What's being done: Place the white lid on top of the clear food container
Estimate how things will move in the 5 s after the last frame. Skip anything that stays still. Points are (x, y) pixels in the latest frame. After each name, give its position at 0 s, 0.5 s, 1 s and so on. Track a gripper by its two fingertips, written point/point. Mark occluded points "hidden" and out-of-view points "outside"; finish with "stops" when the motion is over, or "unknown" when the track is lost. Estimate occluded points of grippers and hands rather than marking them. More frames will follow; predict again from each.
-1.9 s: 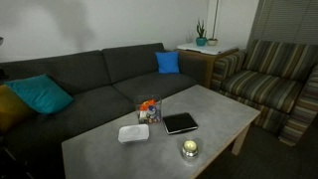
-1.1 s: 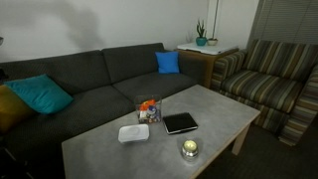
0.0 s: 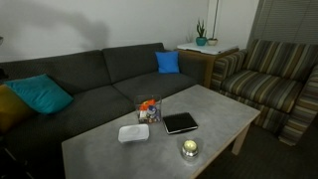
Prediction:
gripper: outside (80, 36)/(55, 25) (81, 29)/(55, 19) (120, 42)/(96, 40) (132, 72)/(110, 67) (137, 68)/(115, 66) (138, 86)/(118, 84) (139, 83)/(119, 82) (132, 97)/(114, 96) (131, 117)/(114, 115) (133, 116)/(116, 114)

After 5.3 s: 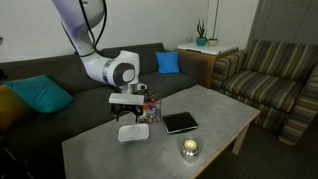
gripper: (136, 122)/(119, 120) (141, 128)/(125, 128) (144, 130)/(128, 129) (141, 128)/(129, 128) (138, 127)/(132, 127) (142, 127)/(133, 127) (144, 125)/(129, 124) (137, 128)/(122, 127) (138, 136)/(122, 135) (141, 134)/(125, 132) (142, 133)/(127, 132)

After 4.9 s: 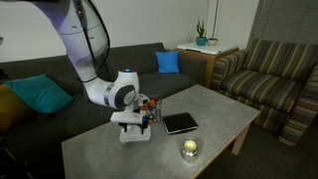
white lid: (135, 134) (136, 133) (137, 132) (141, 122) (145, 112) (153, 98) (155, 86) (150, 86) (147, 93) (145, 94) (144, 94)
gripper: (142, 133)/(127, 131) (143, 132)/(131, 130) (142, 131)/(133, 130) (143, 125)/(135, 124) (148, 112)/(139, 111) (158, 96)/(148, 97) (162, 81)/(153, 82) (154, 83)/(146, 83) (151, 92)/(143, 91) (149, 93)/(141, 93) (148, 93)/(140, 92)

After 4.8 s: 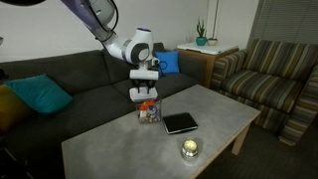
white lid: (144, 94) (144, 94) (145, 95) (146, 96) (146, 99) (146, 101) (146, 102) stops
gripper: (148, 93)/(140, 92) (148, 93)/(140, 92) (149, 93)/(141, 93) (151, 94)/(142, 94) (153, 96)/(144, 95) (149, 100)/(141, 99) (151, 101)/(142, 100) (152, 101)/(142, 101) (156, 98)/(141, 97) (154, 94)/(141, 94) (148, 95)/(143, 95)

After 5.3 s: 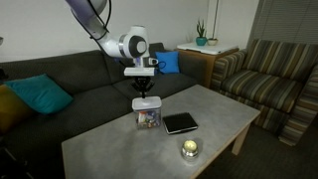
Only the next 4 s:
gripper: (144, 98)/(144, 98) (146, 101)/(146, 101) (146, 102)/(146, 102) (146, 103)/(146, 103) (145, 103)/(145, 103) (144, 102)/(144, 102) (144, 99)/(143, 99) (147, 96)/(139, 96) (150, 94)/(134, 95)

